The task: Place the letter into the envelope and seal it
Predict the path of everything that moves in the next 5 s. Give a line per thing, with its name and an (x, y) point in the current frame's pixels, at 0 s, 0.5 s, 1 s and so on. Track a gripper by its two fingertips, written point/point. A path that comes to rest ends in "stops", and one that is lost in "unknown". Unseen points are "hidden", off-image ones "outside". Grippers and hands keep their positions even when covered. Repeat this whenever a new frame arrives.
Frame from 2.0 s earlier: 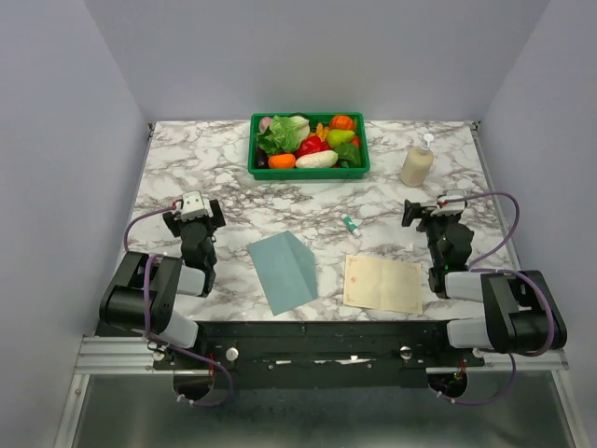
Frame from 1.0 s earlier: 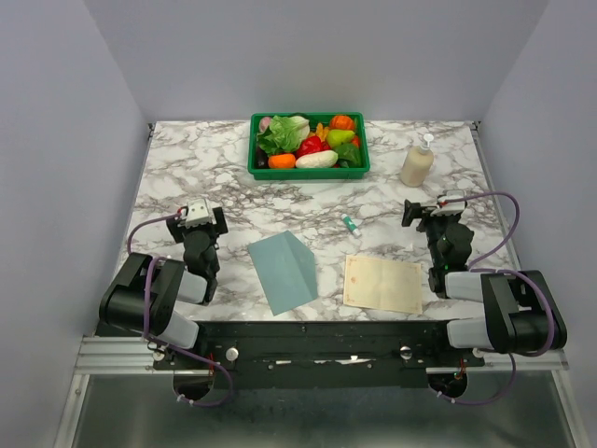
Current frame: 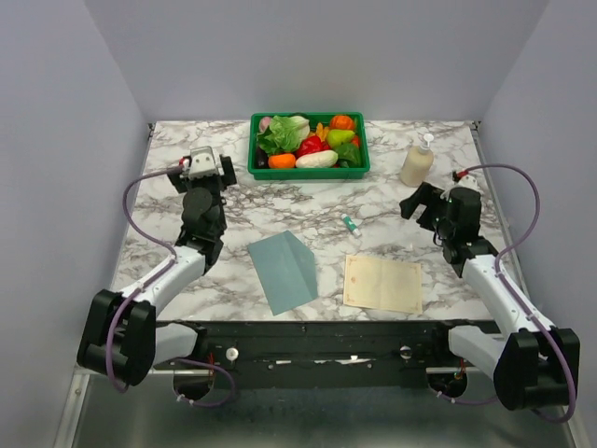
cream paper letter: (382, 285) (382, 285) (382, 285) (382, 285) (382, 285) (382, 284) (371, 277) (370, 276) (371, 278) (369, 276) (363, 275)
robot's left gripper: (184, 162)/(218, 155) (224, 154)/(257, 158) (269, 210)/(298, 216) (333, 250)/(349, 261) (361, 275)/(365, 278) (361, 281)/(361, 281) (347, 265)/(347, 265) (345, 267)/(345, 267) (351, 275)/(351, 275) stops
robot's right gripper: (403, 202)/(429, 213) (401, 222)/(424, 238) (404, 236)/(427, 255) (404, 243)/(427, 262) (406, 244)/(428, 263) (406, 244)/(428, 263) (399, 251)/(421, 268) (393, 264)/(414, 283) (387, 261)/(406, 280) (381, 258)/(397, 275) (374, 254)/(387, 268)

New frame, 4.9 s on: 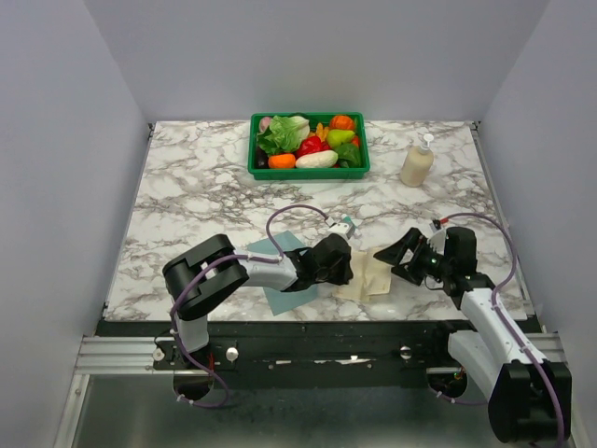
robot's left gripper: (351, 275)/(351, 275) (354, 275)/(354, 275) (357, 276)/(357, 276) (357, 276)/(357, 276) (357, 276)/(357, 276) (357, 277)/(357, 277) (348, 269)/(348, 269) (358, 252)/(360, 253) (360, 285)/(360, 285) (355, 288)/(355, 288) (356, 288)/(356, 288)
robot's right gripper: (376, 254)/(390, 269) (370, 251)/(378, 265) (371, 243)/(376, 255) (395, 251)/(395, 251) (383, 265)/(383, 265) (374, 272)/(374, 272) (375, 272)/(375, 272) (375, 271)/(375, 271) (376, 270)/(376, 270) (376, 267)/(377, 267) (372, 268)/(384, 275)

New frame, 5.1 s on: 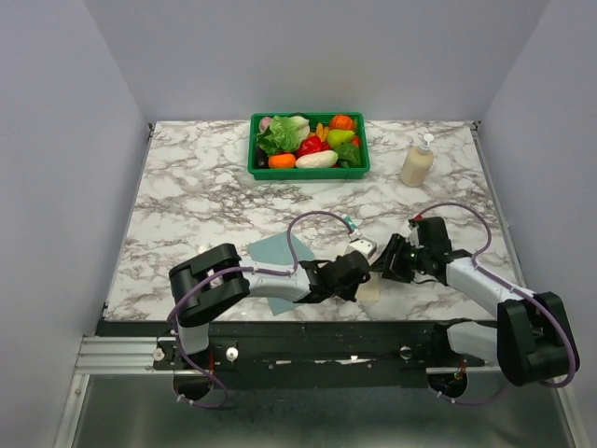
cream paper letter: (360, 274) (357, 274) (357, 273) (360, 273) (361, 273) (361, 248) (358, 248) (359, 247) (360, 247) (360, 254) (360, 260)
robot's left gripper: (356, 288)/(356, 288) (357, 288)/(357, 288) (358, 288)/(358, 288) (358, 288)/(358, 288) (349, 286)/(354, 289) (324, 223)/(347, 234) (321, 226)/(340, 244) (340, 233)/(352, 252) (355, 251)/(355, 251) (355, 259)/(355, 259) (356, 264)/(356, 264)
robot's right gripper: (370, 268)/(383, 275) (361, 267)/(371, 274) (359, 270)/(369, 277) (359, 276)/(369, 285) (369, 282)/(369, 282) (369, 261)/(369, 261) (369, 262)/(369, 262) (371, 262)/(371, 262) (372, 262)/(372, 262) (375, 253)/(375, 253) (373, 239)/(373, 235)

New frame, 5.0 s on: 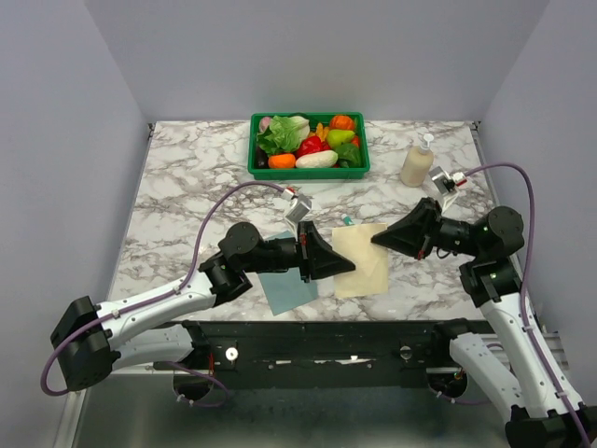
cream paper letter: (360, 260) (363, 254) (367, 247) (367, 245) (368, 243) (362, 244) (369, 223) (368, 231) (368, 252) stops
robot's left gripper: (356, 265)/(356, 265) (356, 261)/(356, 261) (362, 246)/(363, 250) (365, 250)/(366, 264) (365, 269)/(365, 269) (348, 271)/(348, 271) (337, 282)/(339, 289) (324, 251)/(331, 271) (336, 242)/(341, 267) (351, 256)/(351, 256) (351, 264)/(351, 264)
robot's right gripper: (373, 236)/(373, 236) (372, 248)/(372, 238) (374, 245)/(374, 245) (374, 242)/(374, 242) (376, 239)/(376, 239) (372, 247)/(372, 247) (380, 229)/(380, 229) (378, 239)/(378, 239) (380, 257)/(380, 257) (380, 257)/(380, 257) (377, 242)/(377, 240)

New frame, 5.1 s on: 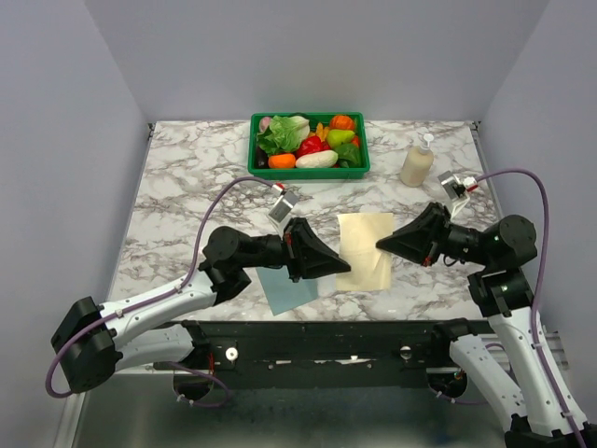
cream paper letter: (365, 252) (368, 239) (371, 236) (371, 241) (366, 247) (351, 255) (337, 264) (337, 260) (338, 262) (338, 267) (338, 271)
teal envelope: (285, 272) (285, 272) (285, 272) (297, 270) (306, 275) (308, 276) (311, 276) stops
robot's left gripper: (351, 265)/(351, 265) (324, 239)/(330, 252) (287, 257)/(287, 257) (287, 268)/(287, 268) (302, 272)/(302, 272) (293, 269)/(293, 269) (286, 280)/(286, 280) stops
robot's right gripper: (378, 240)/(378, 239) (382, 236)/(382, 236) (383, 232)/(383, 232) (382, 236)/(382, 236) (376, 242)/(376, 242) (354, 248)/(354, 248) (340, 255)/(340, 255) (339, 249)/(339, 249) (341, 253)/(341, 253) (344, 257)/(344, 257) (346, 261)/(346, 261)

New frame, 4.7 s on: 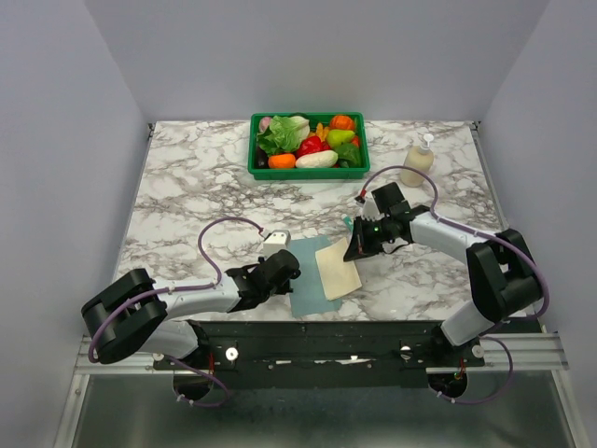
robot's right gripper: (345, 259)/(345, 259) (346, 261)/(346, 261) (343, 266)/(343, 266) (338, 261)/(338, 261) (334, 262)/(334, 262) (332, 259)/(332, 259) (329, 257)/(329, 257) (335, 261)/(335, 261) (338, 262)/(338, 262) (334, 259)/(334, 259) (329, 255)/(329, 255)

